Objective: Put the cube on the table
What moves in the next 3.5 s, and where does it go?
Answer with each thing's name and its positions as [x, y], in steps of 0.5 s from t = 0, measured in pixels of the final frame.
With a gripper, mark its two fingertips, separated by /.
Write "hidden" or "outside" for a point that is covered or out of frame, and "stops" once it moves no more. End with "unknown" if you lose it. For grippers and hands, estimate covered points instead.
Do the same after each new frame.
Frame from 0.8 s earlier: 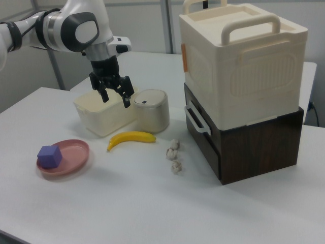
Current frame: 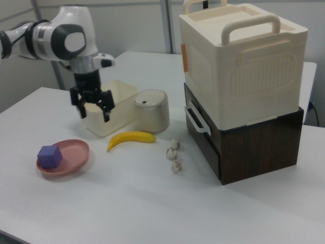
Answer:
purple cube: [50, 157] [50, 157] [49, 157] [51, 156] [77, 148] [98, 145] [107, 153] [115, 162]
gripper: [107, 121]/[86, 118] [77, 136]/[54, 136] [58, 147]/[35, 148] [56, 158]/[37, 160] [65, 150]/[51, 151] [114, 153]/[100, 154] [127, 143]/[107, 141] [130, 115]/[109, 110]

